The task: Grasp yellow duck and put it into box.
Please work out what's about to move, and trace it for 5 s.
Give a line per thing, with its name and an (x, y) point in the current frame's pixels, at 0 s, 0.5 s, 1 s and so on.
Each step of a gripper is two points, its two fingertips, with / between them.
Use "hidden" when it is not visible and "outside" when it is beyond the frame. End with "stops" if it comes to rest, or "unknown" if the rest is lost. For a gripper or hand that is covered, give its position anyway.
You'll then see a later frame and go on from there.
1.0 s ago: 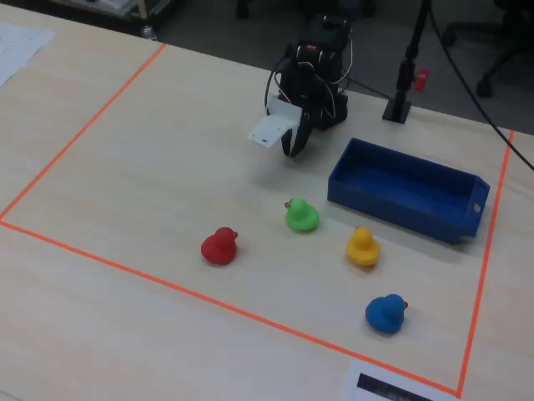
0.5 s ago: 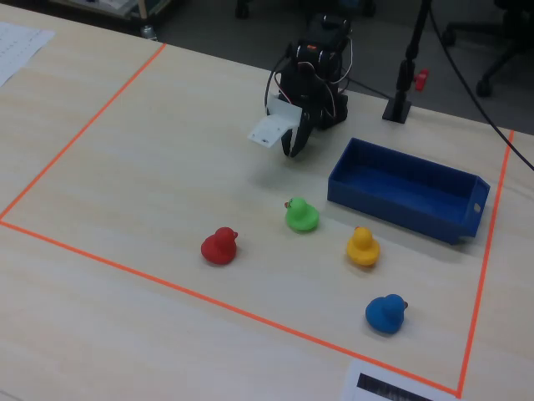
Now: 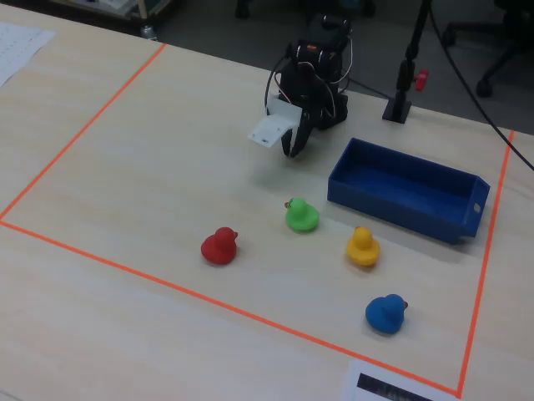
yellow rubber duck: (363, 247) (363, 247) (363, 247) (363, 247) (363, 247) (363, 247) (363, 247) (362, 246) (359, 244) (356, 241) (350, 195)
gripper: (289, 157)/(289, 157) (289, 157)/(289, 157) (289, 157)/(289, 157) (289, 157)/(289, 157) (287, 158)/(308, 168) (277, 136)/(305, 150) (335, 170)/(373, 185) (347, 212)/(387, 229) (347, 233)/(386, 249) (351, 246)/(367, 252) (341, 212)/(345, 213)

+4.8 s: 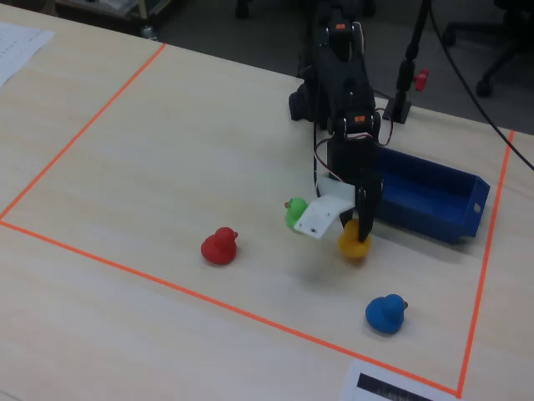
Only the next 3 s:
yellow rubber duck: (354, 240) (344, 128) (385, 144) (413, 170) (411, 180) (410, 187) (410, 187)
gripper: (352, 241)/(357, 243) (343, 132)/(348, 133) (384, 144)/(389, 146) (411, 171)/(417, 172) (391, 170)/(405, 174) (279, 148)/(279, 148) (281, 161)/(281, 161)

